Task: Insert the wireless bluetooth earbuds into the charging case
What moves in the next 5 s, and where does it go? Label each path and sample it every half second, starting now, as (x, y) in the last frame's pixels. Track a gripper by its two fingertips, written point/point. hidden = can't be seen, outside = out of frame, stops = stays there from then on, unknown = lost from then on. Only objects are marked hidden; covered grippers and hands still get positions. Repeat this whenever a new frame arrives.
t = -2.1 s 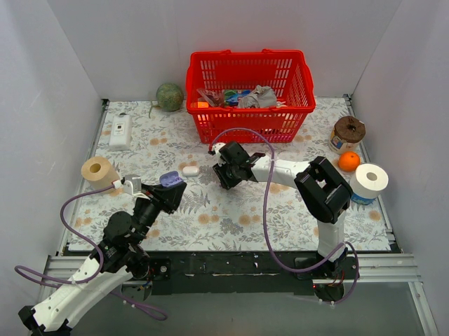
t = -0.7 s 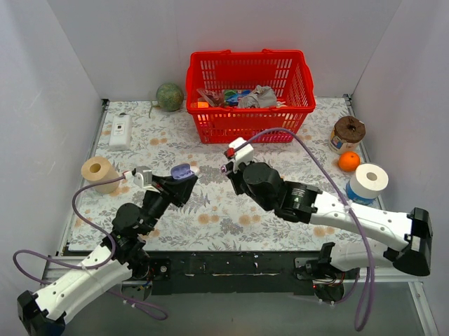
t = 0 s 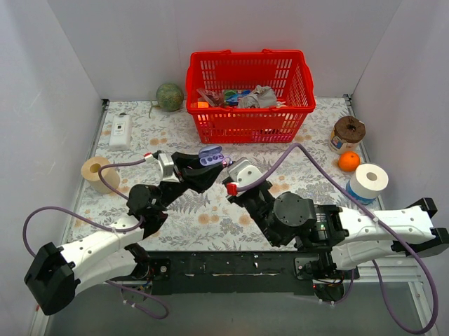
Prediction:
purple charging case: (211, 156) (218, 158) (215, 160) (217, 161) (217, 161) (217, 162) (217, 162) (218, 165) (219, 169) stops
purple earbud: (227, 162) hidden hidden hidden hidden hidden (213, 165) hidden hidden hidden hidden
robot's left gripper: (221, 154)/(226, 162) (228, 158)/(232, 166) (224, 160)/(229, 167) (225, 163)/(229, 170) (226, 164)/(230, 171) (226, 164)/(230, 171) (226, 165)/(230, 172) (225, 166)/(230, 173) (227, 173)/(231, 181) stops
robot's right gripper: (230, 163)/(233, 161) (220, 166)/(222, 164) (217, 169)/(219, 167) (216, 166)/(218, 165) (218, 165)/(220, 164) (215, 166)/(217, 164) (216, 168)/(218, 166) (218, 170)/(220, 168) (218, 170)/(220, 168) (216, 172)/(218, 170) (218, 174)/(219, 172)

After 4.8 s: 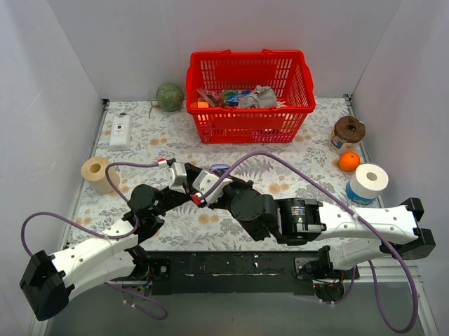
purple charging case: (220, 171) (220, 171) (220, 170) (218, 168) (216, 166) (214, 168) hidden hidden (205, 179) (206, 181) (208, 182)
purple earbud: hidden hidden (217, 171) hidden hidden hidden hidden hidden (201, 182) (204, 183) (207, 184)
robot's left gripper: (228, 174)/(231, 182) (229, 174)/(232, 183) (228, 173)/(232, 181) (226, 170)/(230, 178) (226, 169)/(230, 176) (224, 170)/(228, 178) (222, 171)/(226, 178) (216, 173)/(219, 181) (217, 178)/(220, 187) (220, 181)/(223, 189) (221, 181)/(223, 190)
robot's right gripper: (218, 174)/(219, 172) (218, 175)/(219, 173) (218, 175)/(221, 172) (220, 176)/(223, 172) (217, 174)/(220, 170) (213, 174)/(216, 170) (210, 177)/(216, 169) (230, 156)/(237, 148) (207, 180)/(211, 174) stops

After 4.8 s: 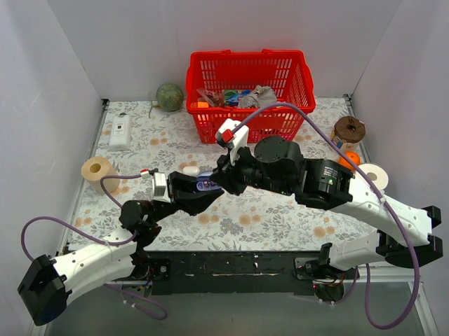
purple charging case: (208, 182) (208, 182) (208, 181) (207, 179) (204, 173) (204, 173) (204, 173) (205, 173) (208, 173) (210, 171) (213, 169)
purple earbud: (206, 184) (208, 184) (207, 183) (206, 181) (204, 175) (203, 175) (203, 176) (204, 176) (205, 176) (205, 174) (206, 173)
robot's left gripper: (221, 181)/(223, 190) (222, 182)/(224, 190) (220, 180)/(223, 189) (220, 178)/(223, 187) (216, 171)/(220, 179) (215, 171)/(219, 179) (216, 171)/(219, 179) (217, 172)/(221, 180) (218, 172)/(222, 180) (221, 170)/(225, 178) (224, 169)/(227, 177)
robot's right gripper: (209, 176)/(213, 172) (207, 179)/(216, 169) (211, 178)/(219, 169) (212, 177)/(220, 170) (211, 175)/(218, 171) (209, 170)/(217, 167) (206, 171)/(213, 168) (207, 170)/(210, 169) (208, 170)/(208, 170) (206, 168)/(206, 168) (210, 170)/(210, 170)

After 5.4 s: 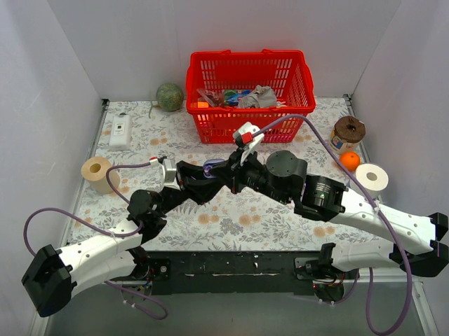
purple charging case: (214, 169) (215, 168) (216, 169) (217, 169) (217, 169) (217, 169) (217, 170) (216, 179) (215, 190) (216, 192) (220, 186)
purple earbud: (208, 172) (208, 172) (210, 172) (210, 173) (210, 173) (211, 172) (210, 173) (209, 183) (210, 193) (210, 194) hidden
robot's left gripper: (226, 169)/(229, 177) (226, 168)/(229, 176) (228, 170)/(230, 177) (228, 170)/(230, 178) (229, 171)/(231, 178) (229, 171)/(231, 179) (228, 171)/(231, 179) (226, 175)/(228, 183) (228, 194)/(228, 204) (228, 192)/(228, 201) (228, 185)/(229, 195)
robot's right gripper: (212, 168)/(212, 168) (212, 172)/(212, 172) (217, 167)/(217, 167) (214, 170)/(214, 170) (214, 170)/(214, 170) (214, 170)/(214, 169) (212, 174)/(221, 164) (228, 162)/(235, 155) (219, 154)/(225, 149) (210, 173)/(214, 169) (214, 175)/(219, 170)

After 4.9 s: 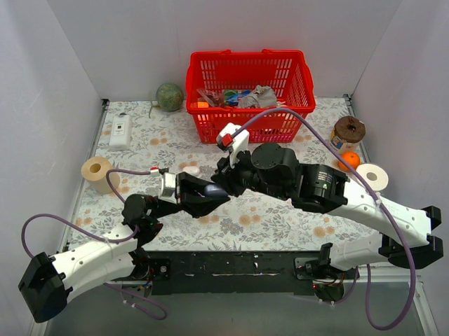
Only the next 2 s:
purple charging case: (216, 191) (229, 172) hidden hidden (224, 181)
robot's left gripper: (227, 186)/(229, 196) (233, 175)/(238, 178) (228, 191)/(233, 189) (227, 182)/(234, 180) (202, 178)/(219, 173)
robot's right gripper: (211, 177)/(215, 173) (245, 170)/(254, 166) (254, 184)/(262, 181) (257, 189)/(266, 185) (259, 190)/(268, 186)

